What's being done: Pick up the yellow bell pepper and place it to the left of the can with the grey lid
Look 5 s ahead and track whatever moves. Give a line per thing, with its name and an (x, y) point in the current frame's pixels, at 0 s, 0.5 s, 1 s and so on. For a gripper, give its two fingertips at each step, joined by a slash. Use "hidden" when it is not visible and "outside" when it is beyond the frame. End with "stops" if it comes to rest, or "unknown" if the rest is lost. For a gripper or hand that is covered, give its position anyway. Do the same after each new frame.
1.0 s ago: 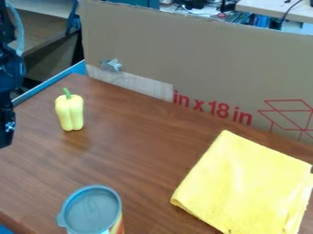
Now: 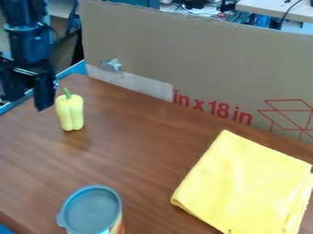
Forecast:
yellow bell pepper: (69, 111) (69, 111) (69, 111) (70, 112) (70, 110) (56, 111) (0, 128) (0, 171) (1, 186) (13, 179) (17, 176)
black robot gripper: (13, 100)/(44, 109) (30, 92)/(60, 100) (49, 96)/(76, 105) (56, 95)/(74, 100) (59, 94)/(70, 97) (46, 96)/(53, 98) (0, 108)/(0, 112) (0, 149)/(0, 153) (0, 164)/(1, 168) (2, 159)/(9, 162) (6, 157)/(16, 160)

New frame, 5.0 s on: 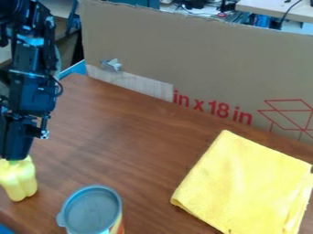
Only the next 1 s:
black robot gripper: (6, 157)/(16, 160) (1, 150)/(18, 156) (0, 132)/(10, 142)

